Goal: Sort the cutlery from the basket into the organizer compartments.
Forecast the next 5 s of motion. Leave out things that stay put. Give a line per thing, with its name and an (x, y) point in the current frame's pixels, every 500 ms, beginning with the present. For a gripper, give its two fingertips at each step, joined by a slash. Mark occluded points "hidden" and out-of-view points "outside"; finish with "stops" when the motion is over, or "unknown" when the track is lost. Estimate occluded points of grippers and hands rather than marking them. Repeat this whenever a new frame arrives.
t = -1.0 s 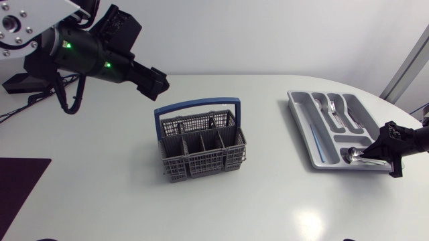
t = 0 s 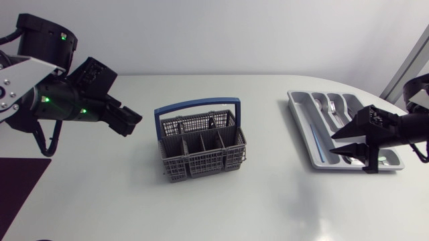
robot's left gripper: (122, 109)/(143, 124) (132, 133)/(137, 136) (152, 149)/(152, 149) (158, 141)/(158, 141) (161, 138)/(161, 138) (163, 139)/(164, 139) (146, 137)/(146, 137) (116, 123)/(129, 131) (94, 111)/(119, 123) (81, 110)/(110, 122) (65, 107)/(101, 121)
robot's right gripper: (329, 154)/(331, 140) (279, 140)/(280, 137) (248, 146)/(248, 146) (239, 152)/(239, 152) (240, 152)/(240, 152) (244, 149)/(244, 149) (252, 153)/(252, 153) (277, 146)/(283, 138) (300, 144)/(324, 119) (329, 135)/(366, 115) (338, 141)/(380, 130)

